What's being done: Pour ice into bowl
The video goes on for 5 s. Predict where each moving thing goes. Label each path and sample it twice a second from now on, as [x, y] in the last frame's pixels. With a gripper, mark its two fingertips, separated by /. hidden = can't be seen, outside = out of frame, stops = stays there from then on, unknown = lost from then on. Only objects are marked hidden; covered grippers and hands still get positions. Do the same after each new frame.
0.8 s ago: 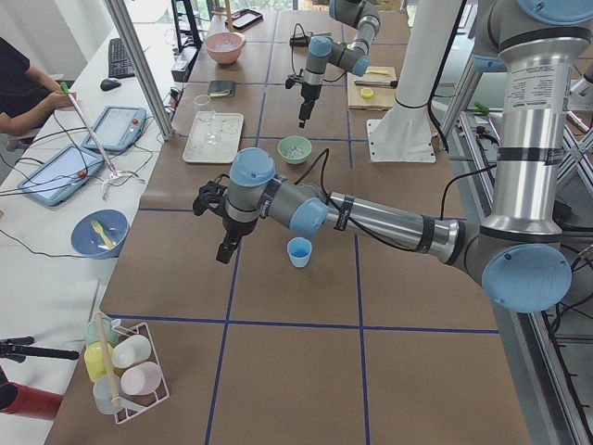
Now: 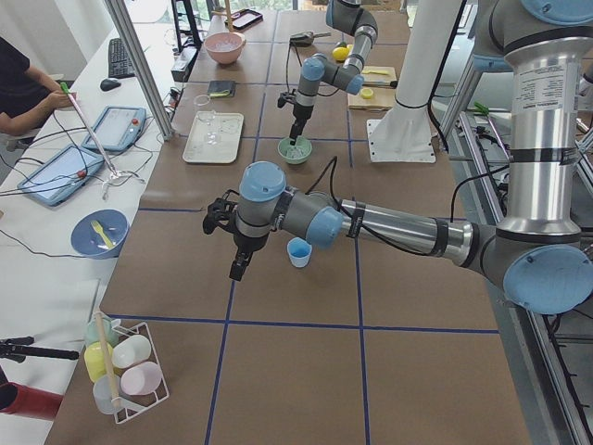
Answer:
green bowl: [295, 149] [295, 149] [292, 135] [287, 113] [289, 91] [294, 71] [297, 60] stops
robot's left gripper: [237, 277]/[251, 249] [237, 275]/[250, 248] [237, 274]/[250, 247] [237, 275]/[250, 247] [237, 275]/[250, 247] [237, 274]/[250, 246] [237, 272]/[250, 245] [237, 271]/[250, 244] [237, 272]/[250, 245] [237, 274]/[250, 246] [236, 291]/[250, 262]
robot's right gripper: [293, 149]/[299, 139] [295, 151]/[299, 145] [295, 144]/[296, 144] [291, 117]/[292, 117] [290, 81]/[290, 81] [298, 58]/[298, 58] [297, 62]/[297, 62] [299, 65]/[299, 64] [298, 66]/[299, 62] [294, 46]/[296, 40] [295, 17]/[294, 10]

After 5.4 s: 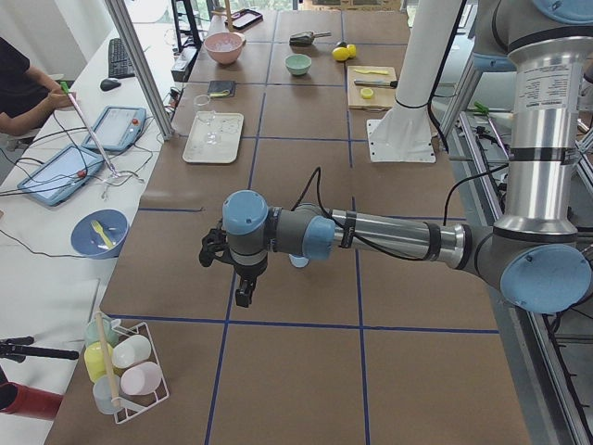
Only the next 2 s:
robot's left gripper: [247, 301]/[257, 270] [261, 296]/[271, 265] [273, 302]/[283, 270] [264, 302]/[276, 271] [263, 310]/[274, 278]

